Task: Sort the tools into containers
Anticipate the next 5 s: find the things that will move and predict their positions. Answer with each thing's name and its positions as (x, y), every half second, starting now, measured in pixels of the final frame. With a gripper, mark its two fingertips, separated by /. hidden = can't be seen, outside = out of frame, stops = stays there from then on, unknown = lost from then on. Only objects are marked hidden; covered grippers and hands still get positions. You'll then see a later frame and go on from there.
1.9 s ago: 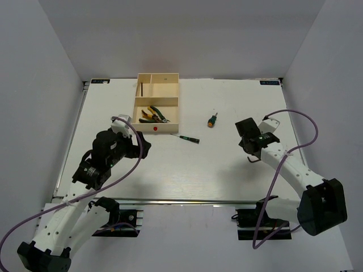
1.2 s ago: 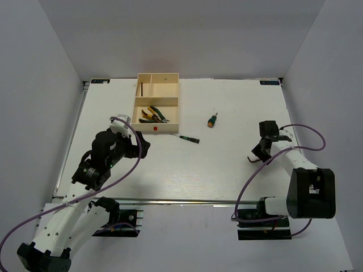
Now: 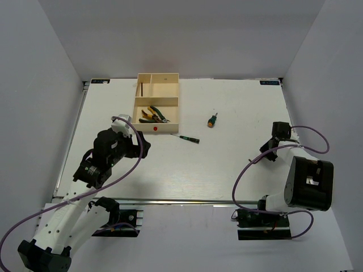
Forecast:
brown L-shaped hex key: (261, 155) (261, 153) (261, 154) (254, 152) (235, 144) (215, 138) (203, 138) (197, 140) (194, 139) (183, 134) (165, 113)
robot's left gripper: (132, 141)/(150, 144) (132, 141)/(150, 144) (133, 141)/(150, 144) (138, 142)/(154, 144) (149, 135)/(164, 135) (165, 128)/(179, 128) (183, 125)/(195, 125) (191, 126)/(201, 126) (198, 126)/(198, 126) (185, 122)/(185, 122) (165, 100)/(165, 100)
robot's right gripper: (264, 154)/(266, 156) (263, 152)/(265, 153) (264, 153)/(264, 153) (256, 155)/(256, 155) (237, 139)/(237, 139) (213, 133)/(213, 133) (199, 134)/(199, 134) (196, 134)/(196, 134) (196, 135)/(197, 135) (205, 141)/(210, 140) (218, 152)/(224, 151)

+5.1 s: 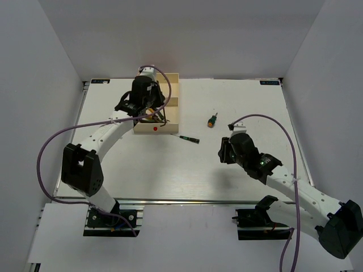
brown L-shaped hex key: (163, 109) (151, 89) (143, 83) (143, 77) (147, 86) (148, 90) hidden (148, 90) stops
robot's left gripper: (163, 97)/(163, 97) (152, 74)/(152, 74) (144, 73)/(144, 73) (144, 66)/(144, 66) (144, 76)/(147, 76) (138, 74)/(150, 75) (151, 77)/(165, 82) (174, 121)/(186, 125) (180, 139)/(196, 140) (187, 134)/(202, 136) (194, 124)/(205, 133)
robot's right gripper: (219, 153)/(225, 152) (222, 154)/(228, 153) (221, 158)/(227, 158) (219, 159)/(224, 158) (217, 159)/(223, 158) (218, 156)/(226, 156) (222, 158)/(232, 158) (225, 159)/(236, 159) stops

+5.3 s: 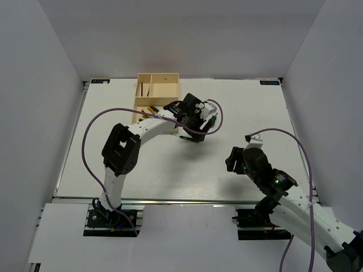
thin black and green screwdriver: (187, 138) (187, 138) (187, 138) (187, 141) (187, 144) (187, 124) (172, 91) (164, 78) hidden hidden (163, 90)
robot's left gripper: (193, 130)/(203, 140) (190, 131)/(195, 143) (188, 135)/(191, 144) (191, 138)/(193, 145) (193, 146)/(193, 148) (193, 122)/(194, 123) (175, 84)/(177, 84) (162, 59)/(164, 60) (156, 73)/(158, 73) (157, 79)/(163, 80) (163, 78)/(178, 82)

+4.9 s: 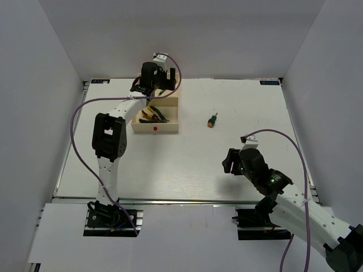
stubby green screwdriver with orange cap: (212, 120) (212, 120) hidden hidden hidden hidden hidden hidden hidden (165, 85) (169, 88)
robot's left gripper: (161, 78)/(176, 82) (189, 96)/(202, 103) (203, 123)/(215, 130) (204, 119)/(216, 125) (207, 121)/(212, 123) (200, 118)/(206, 120) (178, 87)/(184, 88) (164, 80)/(170, 80) (157, 85)/(169, 86) (144, 87)/(161, 87) (115, 102)/(135, 101)

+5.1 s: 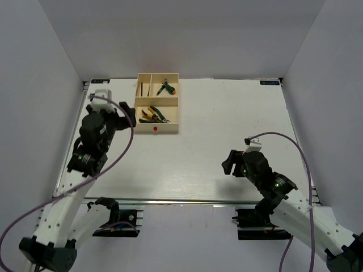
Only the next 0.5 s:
robot's left gripper: (113, 109)/(133, 108) (107, 141)/(127, 139)

